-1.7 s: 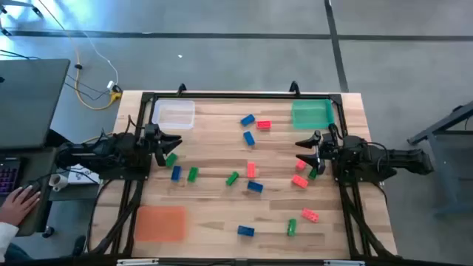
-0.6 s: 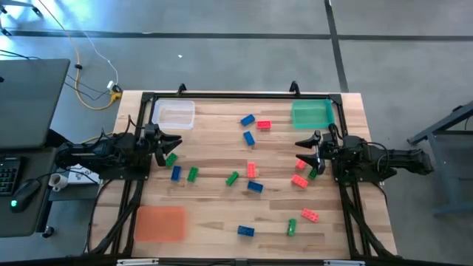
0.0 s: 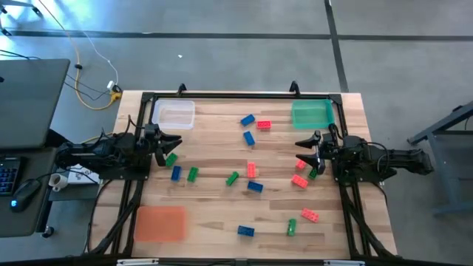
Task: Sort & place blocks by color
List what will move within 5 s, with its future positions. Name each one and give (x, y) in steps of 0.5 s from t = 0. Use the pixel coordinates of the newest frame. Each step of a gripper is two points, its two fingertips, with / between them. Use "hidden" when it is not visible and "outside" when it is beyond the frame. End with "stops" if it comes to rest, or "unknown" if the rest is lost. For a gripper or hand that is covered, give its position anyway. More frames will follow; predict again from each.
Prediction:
robot's left gripper: (182, 138)/(182, 141) (182, 138)/(182, 141) (182, 138)/(182, 141) (182, 138)/(182, 141) (179, 132)/(179, 135) (173, 127)/(172, 131) (179, 128)/(179, 132) (178, 132)/(183, 138) (187, 146)/(194, 150) (187, 165)/(194, 170) (188, 169)/(196, 173)

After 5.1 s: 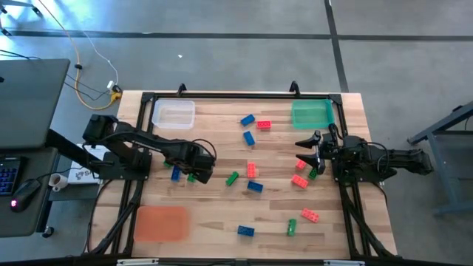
green block: (193, 174) (193, 174) (193, 174) hidden hidden hidden hidden hidden hidden (174, 120) (174, 120)
robot's left gripper: (188, 169)/(195, 174) (188, 172)/(196, 176) (190, 173)/(194, 175) (197, 159)/(201, 161) (181, 110)/(186, 112) (173, 104)/(177, 107) (174, 114)/(179, 117) (174, 116)/(179, 121) (174, 114)/(180, 121) (185, 104)/(192, 110) (192, 102)/(200, 107)

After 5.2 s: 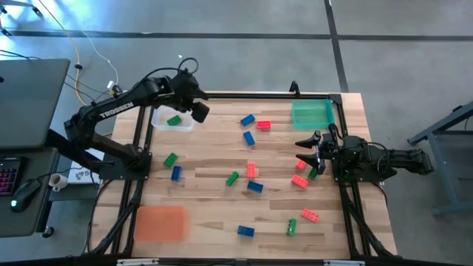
robot's left gripper: (195, 106)/(203, 111) (201, 115)/(209, 120) (193, 108)/(200, 113) (186, 100)/(193, 106) (183, 96)/(191, 103) stops
robot's right gripper: (295, 155)/(295, 144) (297, 144)/(297, 136) (313, 129)/(309, 122) (302, 123)/(304, 114) (276, 121)/(282, 113) (254, 130)/(263, 125) (243, 138)/(253, 133) (243, 142)/(253, 137) (245, 146)/(255, 141) (251, 145)/(255, 143) (263, 129)/(268, 126)

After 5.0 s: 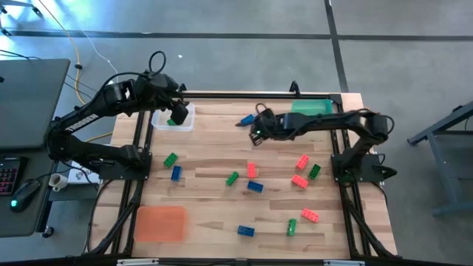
robot's right gripper: (263, 129)/(268, 126) (301, 110)/(306, 108) (311, 114)/(316, 112) (310, 117)/(315, 116) (308, 118)/(319, 115) (300, 121)/(311, 118) (291, 144)/(300, 139) (292, 163)/(301, 157) (295, 178)/(304, 171) (296, 188)/(305, 180) (298, 187)/(307, 180)

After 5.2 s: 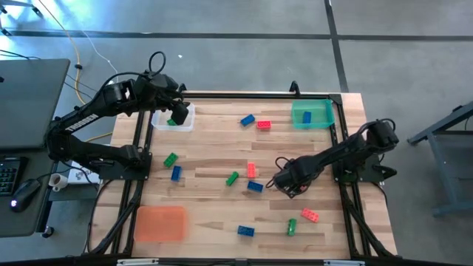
red block: (299, 181) hidden hidden hidden (244, 123) (234, 120) (225, 116) (220, 113) (219, 111) (219, 109) (208, 122)
robot's left gripper: (182, 96)/(189, 103) (182, 96)/(189, 103) (183, 98)/(190, 106) (190, 98)/(196, 106) (195, 101)/(199, 110) (203, 94)/(207, 106) (210, 103)/(209, 118) (213, 103)/(212, 118) (225, 101)/(224, 117) (226, 103)/(226, 110) (220, 114)/(220, 120)
robot's right gripper: (299, 187)/(308, 179) (299, 188)/(305, 183) (286, 184)/(290, 181) (261, 156)/(265, 152) (247, 129)/(250, 124) (236, 122)/(239, 117) (225, 123)/(227, 117) (220, 121)/(222, 115) (219, 118)/(220, 112) (219, 118)/(221, 112) (220, 125)/(225, 111)

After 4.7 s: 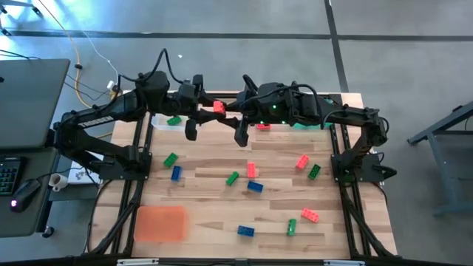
red block: (219, 109) (202, 131) (179, 161) (165, 180) hidden hidden hidden hidden hidden (174, 228) (174, 228)
robot's left gripper: (226, 105)/(226, 112) (210, 127)/(209, 133) (181, 163)/(179, 169) (163, 192)/(162, 198) (156, 209)/(156, 214) (160, 217)/(160, 222) (164, 220)/(164, 227) (162, 220)/(163, 230) (164, 224)/(166, 235) (171, 223)/(173, 234) (185, 196)/(186, 206)
robot's right gripper: (219, 120)/(221, 110) (223, 127)/(227, 113) (227, 122)/(232, 108) (231, 118)/(237, 105) (231, 116)/(237, 104) (232, 117)/(238, 104) (237, 119)/(243, 106) (245, 125)/(251, 113) (247, 127)/(253, 114) (253, 130)/(258, 117) (254, 140)/(259, 128)

